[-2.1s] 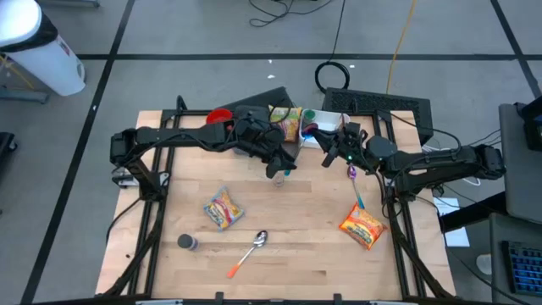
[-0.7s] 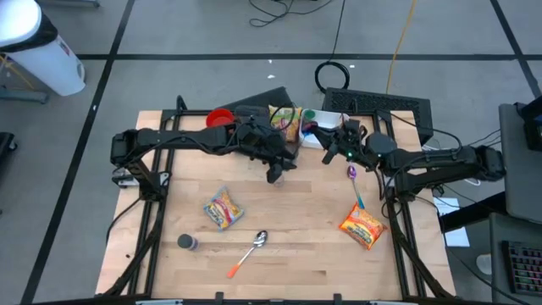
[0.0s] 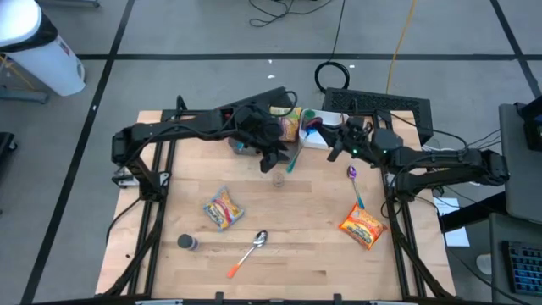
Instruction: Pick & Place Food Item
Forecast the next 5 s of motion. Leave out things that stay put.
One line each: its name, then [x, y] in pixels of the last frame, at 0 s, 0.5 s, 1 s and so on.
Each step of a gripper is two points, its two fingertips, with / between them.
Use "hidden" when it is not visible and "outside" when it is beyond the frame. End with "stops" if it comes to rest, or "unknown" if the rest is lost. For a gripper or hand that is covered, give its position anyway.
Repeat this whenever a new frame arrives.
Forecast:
large iridescent spoon with teal handle: [302, 146] [303, 142] [304, 140] [303, 140] [302, 141] [300, 134] [264, 98] [239, 100] [236, 110] [245, 118] [251, 124]
robot's left gripper: [288, 150]/[290, 159] [293, 156]/[294, 164] [295, 155]/[297, 163] [295, 157]/[295, 157] [295, 157]/[295, 157] [294, 153]/[294, 153] [260, 118]/[260, 119] [234, 111]/[234, 111] [238, 143]/[238, 143] [247, 139]/[248, 139] [242, 139]/[242, 139]
robot's right gripper: [315, 125]/[315, 125] [317, 121]/[317, 121] [318, 121]/[318, 121] [318, 121]/[318, 121] [317, 122]/[318, 121] [322, 119]/[325, 113] [325, 124]/[329, 117] [323, 127]/[328, 121] [319, 130]/[324, 125] stops

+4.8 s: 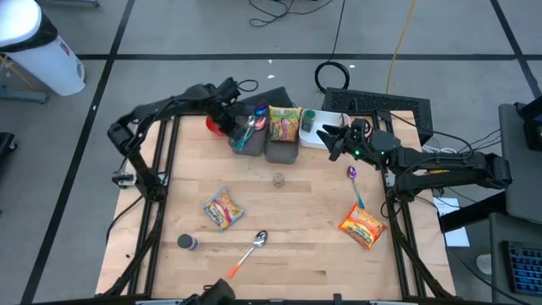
large iridescent spoon with teal handle: [250, 122] [249, 125] [247, 125] [249, 129] [250, 133] stops
robot's left gripper: [240, 139]/[240, 139] [240, 141]/[240, 141] [236, 141]/[237, 141] [238, 147]/[238, 147] [238, 148]/[238, 148] [241, 146]/[245, 148] [241, 142]/[248, 144] [248, 109]/[255, 113] [243, 91]/[247, 98] [229, 142]/[231, 149] [235, 169]/[234, 175]
robot's right gripper: [317, 131]/[322, 126] [317, 131]/[323, 126] [317, 131]/[323, 126] [317, 131]/[323, 126] [317, 132]/[323, 127] [317, 132]/[323, 127] [317, 132]/[323, 127] [317, 132]/[323, 127] [317, 134]/[323, 130] [317, 141]/[321, 139] [318, 145]/[318, 144]

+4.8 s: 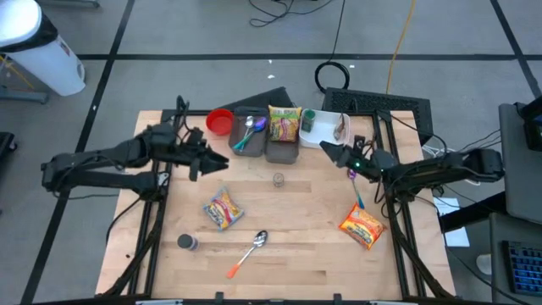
robot's left gripper: [230, 161]/[229, 166] [245, 172]/[246, 177] [264, 177]/[262, 184] [262, 199]/[265, 207] [248, 219]/[253, 225] [239, 226]/[244, 231] [233, 213]/[239, 219] [249, 199]/[254, 205] stops
robot's right gripper: [320, 143]/[321, 142] [317, 150]/[316, 149] [320, 156]/[318, 154] [306, 193]/[302, 185] [310, 226]/[308, 215] [311, 225]/[310, 213] [313, 225]/[311, 214] [334, 215]/[330, 204] [349, 215]/[343, 206] [356, 217]/[351, 209] [355, 214]/[354, 213]

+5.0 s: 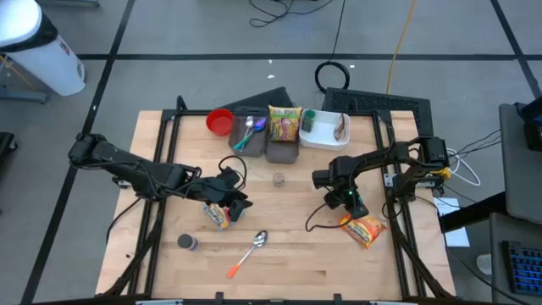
orange ramen packet: [362, 225] [338, 217] [314, 209] [302, 209] [292, 209] [284, 210] [287, 198] stops
robot's left gripper: [249, 198]/[254, 205] [249, 198]/[253, 205] [246, 206]/[250, 213] [245, 203]/[250, 210] [260, 185]/[263, 194] [277, 186]/[279, 196] [274, 175]/[276, 187] [281, 174]/[284, 186] [282, 176]/[284, 185] [282, 181]/[283, 182] [282, 184]/[282, 184]
robot's right gripper: [355, 214]/[354, 213] [342, 210]/[342, 210] [319, 204]/[319, 204] [310, 200]/[310, 200] [296, 205]/[296, 205] [292, 205]/[292, 205] [296, 188]/[296, 188] [295, 184]/[295, 184] [294, 184]/[294, 184] [294, 184]/[294, 184] [291, 182]/[290, 180]

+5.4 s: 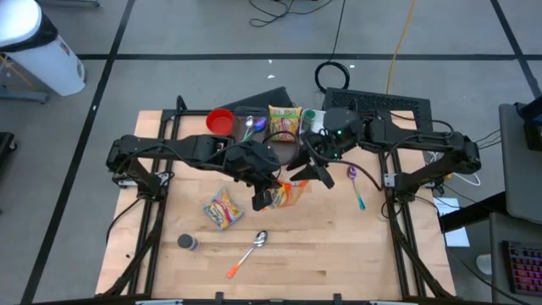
orange ramen packet: [285, 193] [282, 184] [287, 187] [285, 186] [284, 182] [282, 181] [284, 175] [290, 159] [290, 152] [286, 129] [281, 125]
robot's left gripper: [282, 185]/[282, 185] [285, 175]/[285, 175] [287, 173]/[287, 173] [284, 175]/[284, 175] [284, 175]/[284, 175] [284, 175]/[284, 175] [283, 167]/[285, 173] [261, 138]/[264, 149] [241, 136]/[243, 145] [236, 151]/[236, 158] [236, 152]/[236, 159]
robot's right gripper: [290, 179]/[287, 170] [291, 178]/[289, 168] [286, 176]/[285, 166] [289, 173]/[288, 165] [291, 174]/[290, 169] [290, 171]/[290, 171] [290, 170]/[290, 170] [295, 156]/[295, 156] [296, 143]/[296, 143] [287, 118]/[287, 118] [281, 117]/[281, 117]

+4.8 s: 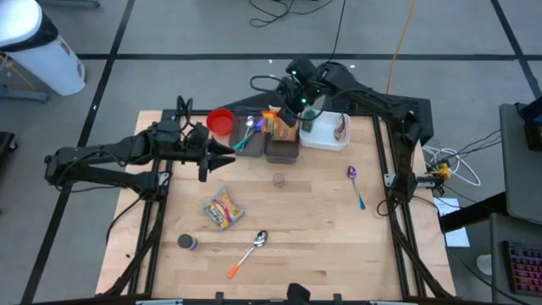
orange ramen packet: [280, 125] [282, 125] [282, 127] [282, 130] [280, 134] stops
robot's right gripper: [278, 116]/[278, 116] [282, 115]/[282, 115] [283, 116]/[283, 116] [282, 123]/[282, 123] [280, 128]/[280, 128] [280, 128]/[280, 128] [280, 128]/[280, 128] [280, 128]/[280, 128] [280, 128]/[280, 128] [279, 129]/[280, 127] [280, 119]/[281, 116]

